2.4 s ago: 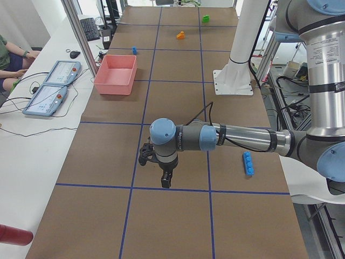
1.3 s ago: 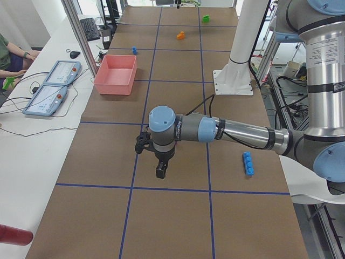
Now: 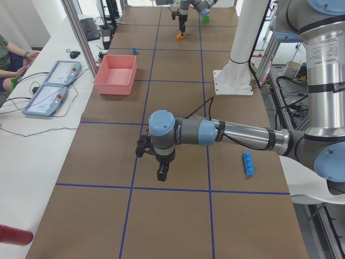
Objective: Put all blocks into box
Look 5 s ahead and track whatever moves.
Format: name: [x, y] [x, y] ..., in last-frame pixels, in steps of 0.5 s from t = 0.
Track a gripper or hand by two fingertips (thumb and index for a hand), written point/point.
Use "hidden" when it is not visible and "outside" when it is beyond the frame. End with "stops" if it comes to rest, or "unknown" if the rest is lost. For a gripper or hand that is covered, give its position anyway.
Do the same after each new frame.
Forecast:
orange block: [181, 36] [181, 36] [178, 34] [163, 38] [148, 41] [134, 46] [123, 54] [122, 62] [122, 69] stops
robot's left gripper: [164, 179]/[170, 160] [164, 179]/[170, 161] [164, 179]/[170, 161] [164, 178]/[169, 160] [164, 178]/[169, 160] [164, 179]/[170, 160] [164, 179]/[170, 160] [164, 178]/[169, 160] [164, 178]/[169, 160] [158, 173]/[164, 156] [147, 162]/[156, 146]
robot's right gripper: [182, 37]/[181, 32] [182, 37]/[182, 35] [180, 35]/[180, 34] [168, 36]/[167, 34] [151, 40]/[151, 37] [134, 47]/[135, 45] [124, 56]/[124, 53] [122, 58]/[123, 56] [121, 59]/[123, 53] [120, 58]/[122, 51] [125, 50]/[127, 43]

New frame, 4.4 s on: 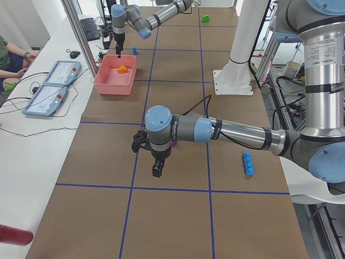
purple block: [169, 141] [169, 141] [169, 141] [169, 141] [169, 141] [169, 141] [168, 140] [162, 124] [150, 98] [137, 75] [124, 72]
human hand on the left: [26, 69]/[26, 72] [26, 70]/[26, 72] [25, 70]/[26, 73] [25, 70]/[26, 73] [25, 70]/[26, 73] [25, 70]/[26, 73] [25, 70]/[26, 73] [22, 66]/[23, 69] [14, 57]/[16, 59] [7, 48]/[10, 50] [5, 46]/[9, 48]
human hand on the right: [34, 55]/[37, 58] [34, 55]/[37, 58] [34, 55]/[37, 58] [34, 55]/[37, 58] [34, 55]/[37, 58] [34, 55]/[37, 58] [34, 55]/[37, 58] [30, 53]/[31, 55] [18, 48]/[17, 49] [8, 44]/[5, 43] [8, 44]/[8, 45]
robot's left gripper: [160, 175]/[166, 157] [147, 164]/[156, 147] [153, 152]/[163, 139] [161, 146]/[170, 134] [168, 146]/[176, 135] [169, 148]/[176, 139] [171, 145]/[174, 141] [169, 131]/[172, 126] [158, 99]/[159, 95] [142, 76]/[142, 72] [126, 71]/[126, 68]
robot's right gripper: [120, 58]/[122, 52] [123, 51]/[126, 44] [139, 42]/[140, 37] [159, 33]/[160, 27] [170, 29]/[170, 24] [171, 29]/[171, 24] [171, 29]/[171, 24] [171, 30]/[170, 25] [170, 31]/[169, 26] stops

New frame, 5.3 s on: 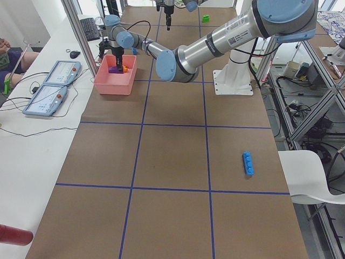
purple block: [116, 70] [120, 77] [124, 84] stops
small blue block: [134, 51] [134, 51] [134, 51] [134, 51] [134, 51] [134, 51] [134, 51] [125, 44] [121, 49] [121, 63] [125, 68]
human hand on the left: [4, 44]/[8, 47] [4, 44]/[7, 46] [3, 43]/[6, 45] [2, 41]/[6, 44] [2, 39]/[5, 43] [2, 39]/[5, 42] [2, 39]/[5, 42] [2, 37]/[6, 39] stops
robot's left gripper: [122, 72]/[122, 69] [120, 73]/[121, 68] [121, 71]/[123, 62] [128, 83]/[131, 73] [141, 110]/[147, 99] [150, 122]/[157, 111] stops
robot's right gripper: [169, 31]/[168, 26] [169, 32]/[168, 27] [167, 33]/[166, 28] [158, 40]/[158, 34] [144, 49]/[144, 43] [136, 53]/[136, 47] [134, 51]/[134, 49] [126, 44]/[126, 42] [120, 48]/[122, 46] [121, 65]/[122, 63] [121, 72]/[123, 68]

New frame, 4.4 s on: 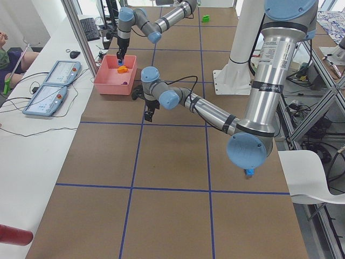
small blue block: [120, 62] [125, 68] [129, 73] stops
robot's left gripper: [150, 121]/[158, 110] [151, 122]/[157, 110] [151, 122]/[158, 111] [158, 128]/[164, 116] [169, 128]/[176, 116] [187, 138]/[195, 127] [210, 153]/[221, 143] [224, 162]/[237, 154] [233, 163]/[248, 157] [241, 163]/[256, 157] [243, 163]/[257, 158]
robot's right gripper: [121, 64]/[122, 61] [121, 71]/[123, 68] [121, 72]/[123, 66] [124, 63]/[128, 56] [139, 49]/[141, 42] [158, 34]/[158, 28] [175, 26]/[173, 19] [185, 18]/[182, 11] [189, 16]/[186, 10] stops

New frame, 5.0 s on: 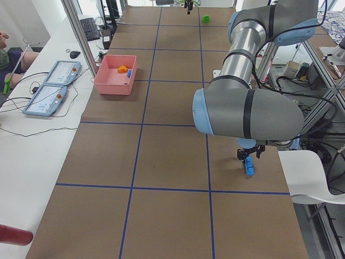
long blue block: [248, 163] [248, 163] [248, 163] [249, 164] [250, 161] [250, 155] [241, 138] [225, 111] [203, 86] [175, 71] [150, 60]
human hand on the left: [3, 37]/[7, 37] [3, 37]/[7, 37] [3, 37]/[7, 37] [3, 37]/[7, 37] [3, 37]/[7, 37] [3, 37]/[7, 37] [3, 37]/[7, 37] [3, 38]/[7, 38] [8, 43]/[11, 45] [18, 55]/[21, 57] [25, 64]/[29, 66]
human hand on the right: outside outside outside outside outside outside outside outside [9, 39]/[13, 39] [19, 50]/[22, 53] [25, 60]/[28, 63]
robot's left gripper: [243, 163]/[257, 158] [244, 164]/[257, 159] [245, 165]/[257, 161] [245, 166]/[257, 162] [246, 166]/[256, 162] [248, 161]/[253, 158] [242, 143]/[246, 139] [226, 116]/[228, 112] [203, 91]/[204, 87] [179, 71]/[180, 67] [148, 62]/[148, 59]

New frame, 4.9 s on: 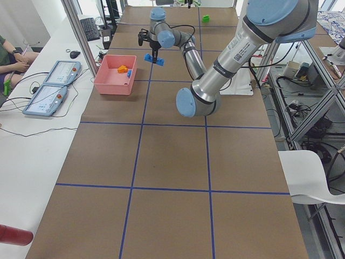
long blue block: [154, 60] [137, 60] [120, 61] [117, 69] [119, 80] [120, 84] stops
human hand on the left: [25, 64]/[29, 66] [25, 64]/[29, 67] [25, 64]/[29, 67] [21, 61]/[25, 63] [16, 56]/[19, 59] [12, 53]/[16, 57] [13, 55]/[16, 58] [15, 57]/[18, 60] [16, 59]/[19, 63] stops
human hand on the right: [26, 59]/[29, 63] [23, 60]/[25, 63] [19, 61]/[22, 64] [17, 62]/[20, 64] [16, 62]/[19, 65] [16, 62]/[18, 65] [16, 60]/[19, 63] [17, 58]/[20, 61] [18, 56]/[20, 58] outside outside
robot's left gripper: [156, 64]/[156, 60] [130, 59]/[130, 56] [117, 64]/[117, 61] [117, 64]/[117, 56] [125, 69]/[127, 60] [138, 107]/[146, 97] [143, 140]/[155, 130] stops
robot's right gripper: [189, 9]/[186, 5] [191, 10]/[188, 5] [192, 10]/[189, 5] [193, 10]/[190, 5] [196, 10]/[193, 6] [200, 13]/[197, 9] [203, 19]/[200, 15] [206, 19]/[203, 15] [208, 19]/[204, 15] [208, 20]/[205, 16] [208, 21]/[206, 18]

